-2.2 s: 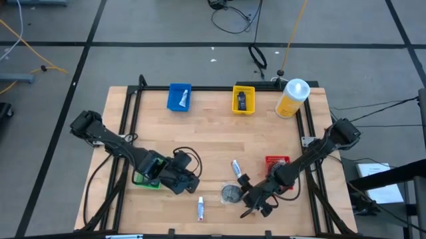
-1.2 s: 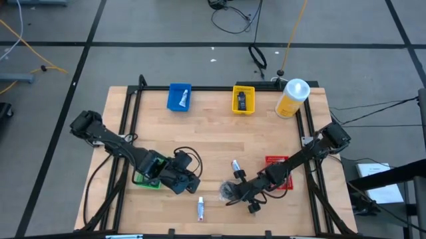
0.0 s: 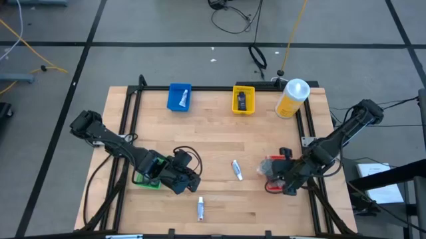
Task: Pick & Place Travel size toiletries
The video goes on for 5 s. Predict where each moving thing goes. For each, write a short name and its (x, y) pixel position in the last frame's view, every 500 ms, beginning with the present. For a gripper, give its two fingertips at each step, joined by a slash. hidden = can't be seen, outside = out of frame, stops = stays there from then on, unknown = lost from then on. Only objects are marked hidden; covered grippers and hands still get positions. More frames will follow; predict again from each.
steel scrubber in plastic wrap: (268, 167) (275, 169) (277, 172) stops
robot's left gripper: (193, 171)/(200, 176) (194, 168)/(201, 173) (200, 168)/(206, 173) (198, 189)/(205, 192) (197, 204)/(204, 207) (195, 205)/(203, 207) (196, 206)/(205, 207) (193, 200)/(202, 202) (194, 204)/(200, 205) (199, 208)/(203, 209) (199, 208)/(200, 208)
robot's right gripper: (272, 176)/(272, 176) (283, 175)/(283, 175) (280, 179)/(280, 179) (278, 182)/(279, 179) (279, 180)/(280, 174) (276, 174)/(277, 169) (275, 172)/(276, 169) stops

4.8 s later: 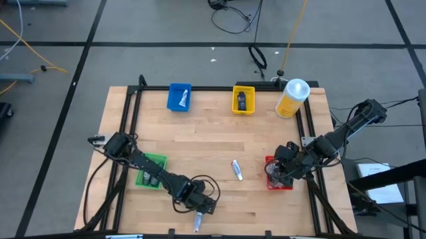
small toothpaste tube: (198, 220) (200, 213) (197, 189) (191, 153) (185, 118) (181, 101) (179, 96) (176, 91) (178, 95) stops
robot's left gripper: (199, 208)/(201, 208) (202, 204)/(203, 204) (204, 184)/(205, 185) (200, 140)/(202, 141) (191, 106)/(192, 106) (175, 83)/(176, 83) (172, 79)/(174, 79) (174, 80)/(177, 80) (175, 81)/(182, 81) (173, 109)/(178, 111) (174, 146)/(179, 148)
robot's right gripper: (274, 170)/(275, 167) (273, 171)/(275, 167) (272, 172)/(273, 168) (268, 170)/(269, 166) (260, 173)/(261, 169) (246, 168)/(248, 165) (237, 159)/(239, 156) (237, 159)/(239, 156) (237, 163)/(239, 160) (236, 171)/(237, 168) (234, 175)/(234, 173)

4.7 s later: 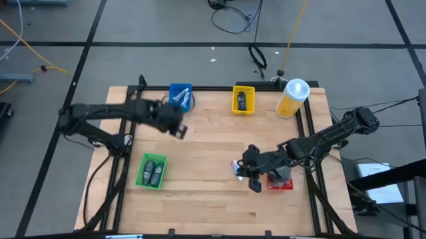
small toothpaste tube: (237, 170) (237, 170) (237, 170) (237, 170) (237, 169) (236, 168) (232, 162) (229, 156) (225, 152) (222, 149) (222, 150)
robot's left gripper: (173, 127)/(178, 129) (172, 154)/(177, 156) (169, 169)/(174, 170) (175, 171)/(180, 173) (177, 168)/(182, 169) (177, 167)/(182, 169) (177, 166)/(183, 170) (183, 155)/(194, 159) (214, 145)/(220, 149) (217, 146)/(221, 149) (219, 143)/(221, 144)
robot's right gripper: (236, 175)/(236, 172) (236, 175)/(236, 173) (238, 176)/(239, 173) (237, 177)/(242, 172) (236, 182)/(241, 177) (236, 176)/(239, 174) (237, 179)/(238, 177) (235, 167)/(236, 165) (230, 165)/(231, 163) (226, 159)/(226, 157) (226, 159)/(227, 157)

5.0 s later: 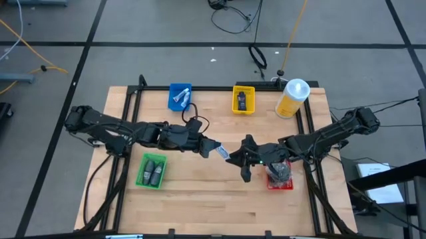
small toothpaste tube: (222, 150) (221, 150) (219, 149) (208, 133) (190, 106) (181, 98) (178, 95) (179, 97) stops
robot's left gripper: (219, 143)/(221, 144) (220, 144)/(220, 144) (220, 144)/(220, 144) (209, 126)/(209, 126) (192, 101)/(193, 101) (177, 83)/(177, 83) (179, 88)/(180, 88) (179, 86)/(181, 87) (177, 84)/(183, 85) (176, 95)/(177, 98) (177, 123)/(177, 123)
robot's right gripper: (226, 159)/(227, 157) (226, 159)/(227, 156) (226, 160)/(227, 154) (235, 159)/(237, 150) (237, 159)/(238, 151) (235, 151)/(238, 144) (234, 143)/(237, 137) (234, 142)/(237, 136) (234, 142)/(237, 136) (236, 138)/(239, 131) (248, 121)/(251, 114)

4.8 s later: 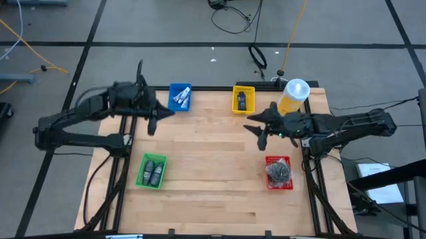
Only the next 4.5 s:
robot's left gripper: (176, 112)/(176, 112) (172, 138)/(172, 139) (170, 146)/(170, 146) (169, 141)/(169, 141) stops
robot's right gripper: (243, 126)/(246, 118) (255, 115)/(258, 107) (257, 110)/(260, 103) (265, 112)/(268, 106) (268, 123)/(269, 118) (269, 132)/(267, 127) (264, 138)/(264, 134) stops

